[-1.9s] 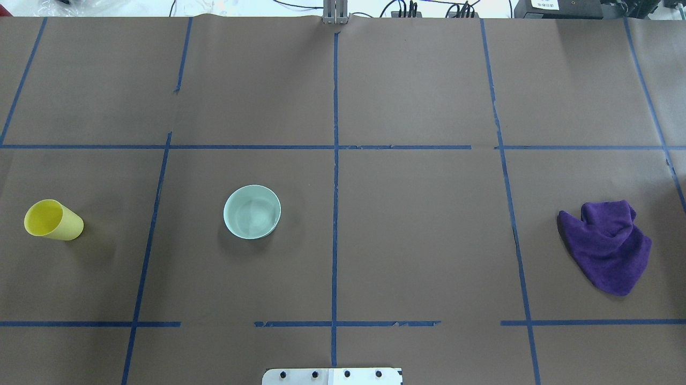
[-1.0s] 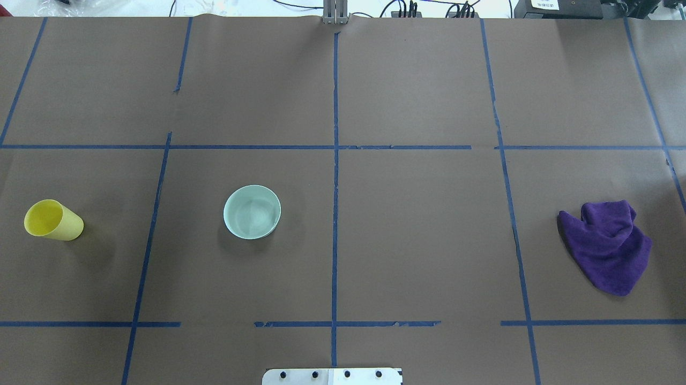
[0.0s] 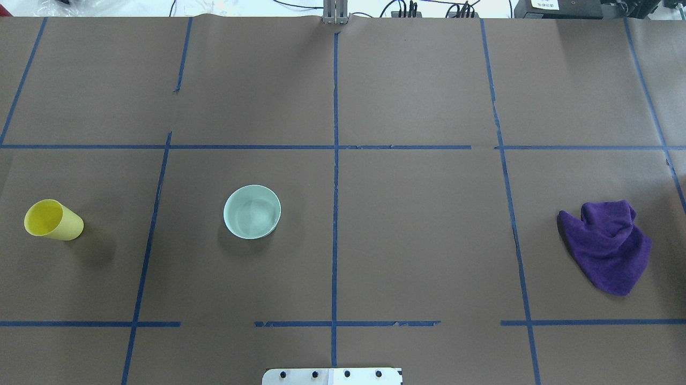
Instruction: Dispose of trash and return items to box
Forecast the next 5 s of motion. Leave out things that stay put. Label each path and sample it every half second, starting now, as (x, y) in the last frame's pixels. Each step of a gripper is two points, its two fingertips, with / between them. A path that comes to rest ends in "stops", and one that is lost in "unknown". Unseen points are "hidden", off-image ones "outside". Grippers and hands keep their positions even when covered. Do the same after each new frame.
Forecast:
yellow cup: (54, 219) (54, 219) (54, 219) (54, 219) (54, 219) (55, 218) (17, 207) hidden hidden hidden hidden
robot's left gripper: outside/(4, 102) outside/(27, 140) (14, 169)/(45, 181) (15, 194)/(42, 205) (29, 205)/(42, 211) (37, 208)/(38, 208) outside outside outside outside outside

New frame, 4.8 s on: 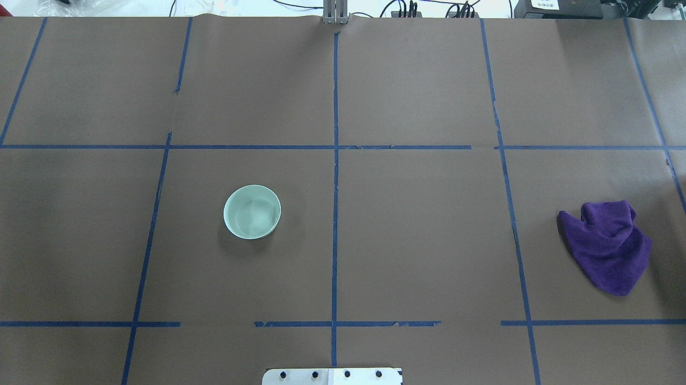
purple cloth: (608, 245) (608, 245) (608, 245) (608, 245) (608, 245) (608, 245) (608, 246) (629, 229) (666, 199) hidden hidden
robot's right gripper: outside outside outside (676, 139)/outside (628, 198)/(667, 193) (606, 222)/(642, 218) (609, 228)/(623, 225) (643, 214)/(645, 213) outside outside outside

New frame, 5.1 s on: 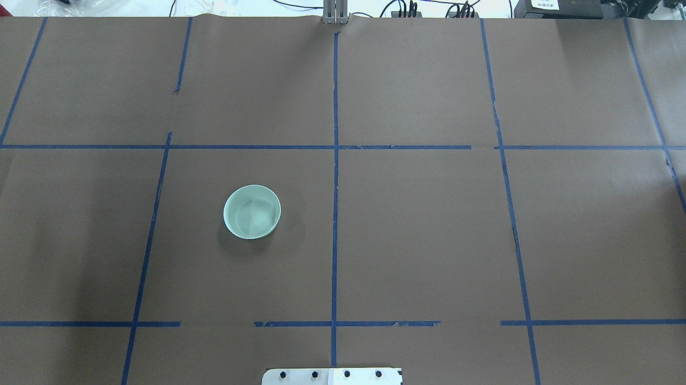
pale green bowl: (252, 212) (252, 212) (252, 212) (252, 212) (252, 212) (252, 212) (253, 213) (185, 148) (25, 106) hidden hidden
robot's left gripper: outside outside (63, 123)/(105, 132) (162, 196)/(202, 190) (212, 225)/(239, 216) (217, 226)/(234, 220) (229, 220)/(230, 220) (166, 154)/(168, 154) outside outside outside

